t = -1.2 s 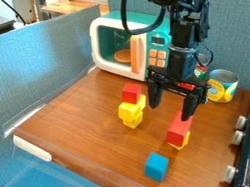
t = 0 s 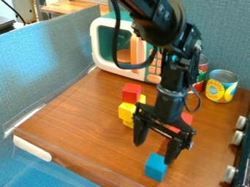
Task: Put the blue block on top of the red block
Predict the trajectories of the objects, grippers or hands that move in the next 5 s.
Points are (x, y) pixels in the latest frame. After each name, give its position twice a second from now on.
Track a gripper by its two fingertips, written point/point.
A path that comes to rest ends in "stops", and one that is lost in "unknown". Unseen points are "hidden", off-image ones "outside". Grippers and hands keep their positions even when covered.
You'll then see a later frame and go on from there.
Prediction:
blue block: (157, 167) (157, 167) (157, 167) (165, 151) (174, 135) (181, 126) (185, 119) (183, 115) (182, 113) (182, 115) (181, 116)
robot gripper: (138, 145)/(167, 163) (140, 156)/(165, 173) (142, 168)/(162, 182) (151, 153)/(172, 166) (160, 137)/(181, 149) (168, 128)/(188, 140) (171, 123)/(192, 133) (170, 118)/(190, 127) (168, 116)/(190, 126) (165, 116)/(191, 128) (162, 109)/(191, 122)

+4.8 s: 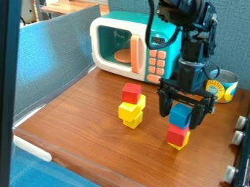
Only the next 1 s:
robot gripper: (163, 116)/(192, 129) (160, 99)/(190, 111) (145, 95)/(175, 107)

